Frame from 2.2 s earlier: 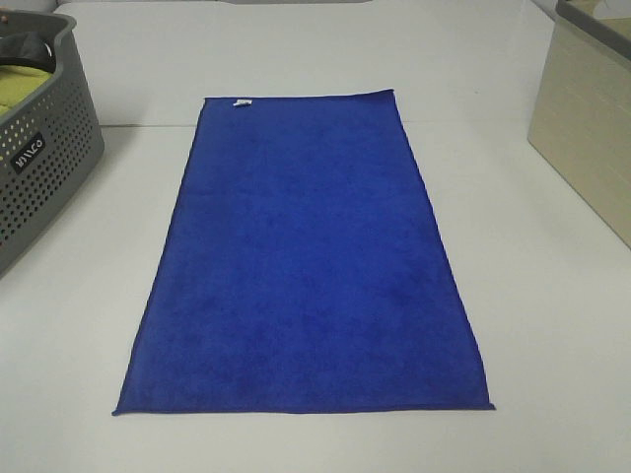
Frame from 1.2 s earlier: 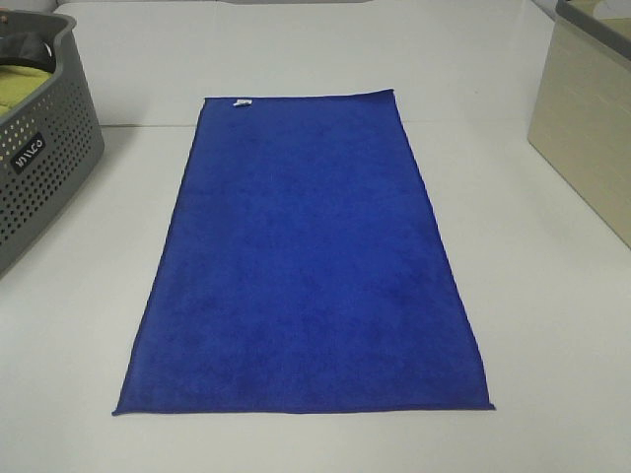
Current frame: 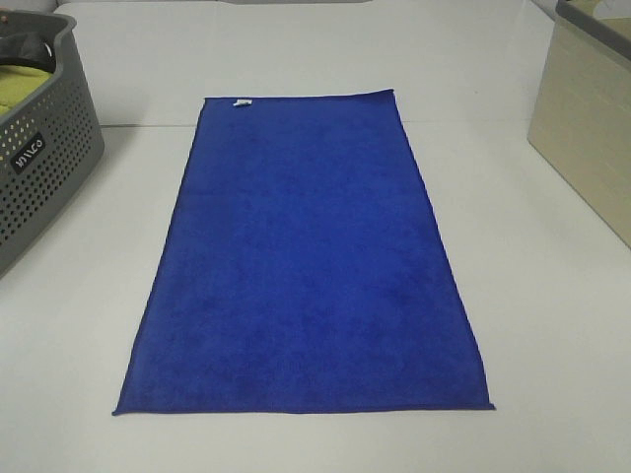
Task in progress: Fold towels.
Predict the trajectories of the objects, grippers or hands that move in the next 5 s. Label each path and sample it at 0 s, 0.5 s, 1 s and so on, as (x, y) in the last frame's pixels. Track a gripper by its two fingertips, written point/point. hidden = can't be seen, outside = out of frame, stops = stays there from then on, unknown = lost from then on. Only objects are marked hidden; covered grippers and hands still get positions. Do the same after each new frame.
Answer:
left gripper: outside outside outside outside outside outside (102, 296)/(55, 327) (143, 322)/(98, 352) (167, 340)/(123, 367) (166, 343)/(140, 362) (164, 346)/(157, 356)
right gripper: outside outside outside outside outside outside (567, 344)/(624, 360) (527, 348)/(592, 363) (487, 340)/(534, 361) (471, 354)/(498, 369) (455, 369)/(463, 376)

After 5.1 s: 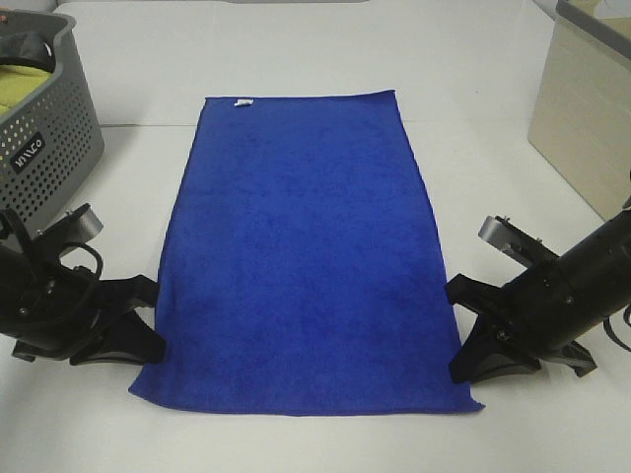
blue towel: (304, 268) (309, 289) (309, 313) (306, 258) (304, 206) (304, 183) (308, 182) (309, 187) stops
left gripper: (164, 347)/(160, 356) (138, 381)/(134, 392) (117, 419)/(113, 432) (146, 272)/(142, 282) (173, 139)/(170, 145) (189, 111)/(186, 117) (201, 119)/(196, 125) (217, 109)/(187, 123) (217, 136)/(179, 155) (207, 164)/(168, 182) (213, 183)/(175, 201)
right gripper: (453, 371)/(458, 377) (490, 395)/(495, 404) (519, 417)/(524, 428) (471, 260)/(475, 268) (426, 121)/(430, 126) (409, 107)/(413, 112) (407, 117)/(415, 122) (394, 121)/(436, 126) (402, 127)/(449, 134) (416, 141)/(462, 150) (418, 166)/(461, 179)

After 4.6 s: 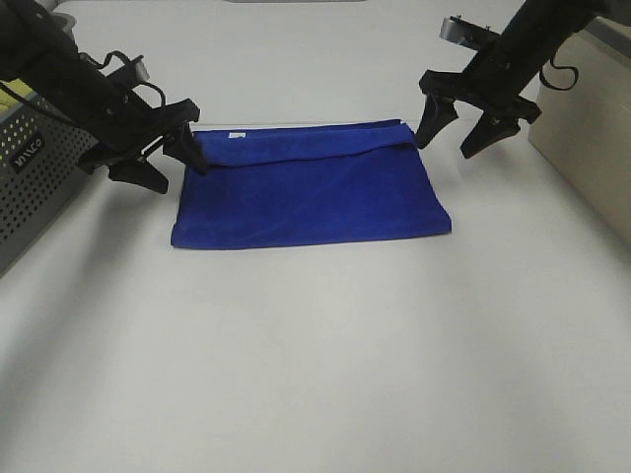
blue towel: (309, 187) (309, 187) (308, 187) (306, 189) (303, 208) (302, 233) (300, 202) (293, 194) stops
left gripper: (205, 169)/(166, 187) (215, 187)/(177, 204) (222, 205)/(189, 220) (209, 225)/(204, 229) (184, 248)/(179, 253) (165, 258)/(159, 263) (171, 193)/(165, 198) (180, 170)/(166, 177) (196, 165)/(147, 185) (192, 184)/(148, 202) (191, 193)/(185, 197)
right gripper: (419, 144)/(464, 154) (417, 172)/(460, 186) (416, 198)/(452, 214) (417, 215)/(422, 219) (431, 228)/(436, 232) (445, 250)/(450, 255) (429, 173)/(434, 178) (408, 172)/(421, 178) (393, 175)/(437, 191) (396, 167)/(446, 181) (396, 167)/(446, 181)

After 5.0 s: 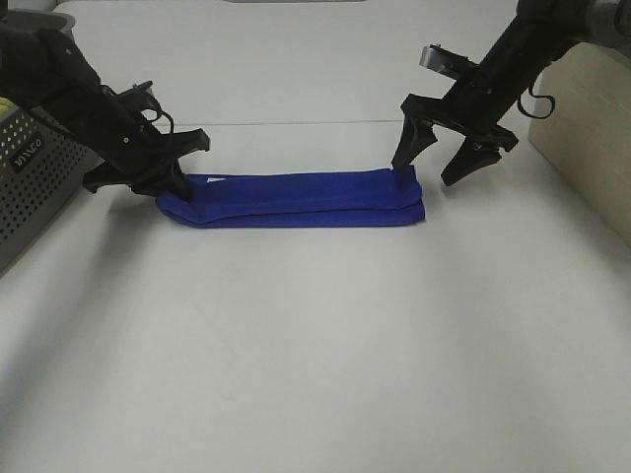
blue towel: (294, 199) (254, 185) (271, 181) (282, 191) (290, 192) (293, 192) (294, 192) (301, 196) stops
left gripper: (191, 193)/(185, 197) (165, 131)/(159, 136) (250, 104)/(244, 109) (311, 144)/(285, 150) (314, 97)/(275, 119) (252, 39)/(210, 71) (231, 42)/(190, 76) (228, 45)/(187, 78) (205, 44)/(157, 65) outside outside
right gripper: (396, 167)/(446, 181) (396, 169)/(446, 181) (396, 169)/(446, 181) (394, 167)/(443, 181) (380, 137)/(428, 158) (304, 107)/(348, 139) (270, 142)/(310, 175) (322, 154)/(357, 187) (367, 116)/(410, 137) (436, 15)/(495, 29) (512, 20)/(586, 34)

